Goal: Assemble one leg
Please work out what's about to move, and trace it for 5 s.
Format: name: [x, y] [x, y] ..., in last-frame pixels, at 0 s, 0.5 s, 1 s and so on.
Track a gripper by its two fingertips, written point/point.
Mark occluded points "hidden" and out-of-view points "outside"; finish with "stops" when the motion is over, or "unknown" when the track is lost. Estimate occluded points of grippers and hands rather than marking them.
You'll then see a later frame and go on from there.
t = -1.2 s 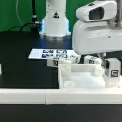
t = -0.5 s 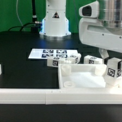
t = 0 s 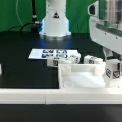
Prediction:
white table leg with tags: [113, 74] [113, 74] [114, 74] [115, 74] [114, 74] [113, 75] stops
gripper: [112, 64]/[119, 68] [105, 65]/outside [105, 68]/outside [111, 69]/outside [111, 68]/[121, 71] [110, 69]/[117, 73] [106, 68]/outside [105, 71]/outside [101, 73]/outside [108, 72]/[119, 72] [108, 71]/[119, 73]

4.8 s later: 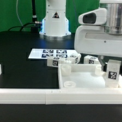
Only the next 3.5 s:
white table leg with tags: [113, 75] [113, 75] [112, 75] [112, 74] [111, 74] stops
gripper: [108, 71]/[119, 73] [109, 70]/[118, 73] [111, 70]/[116, 74] [114, 70]/[114, 74] [114, 69]/[113, 76] [119, 57]/outside [119, 47]/outside [115, 45]/outside

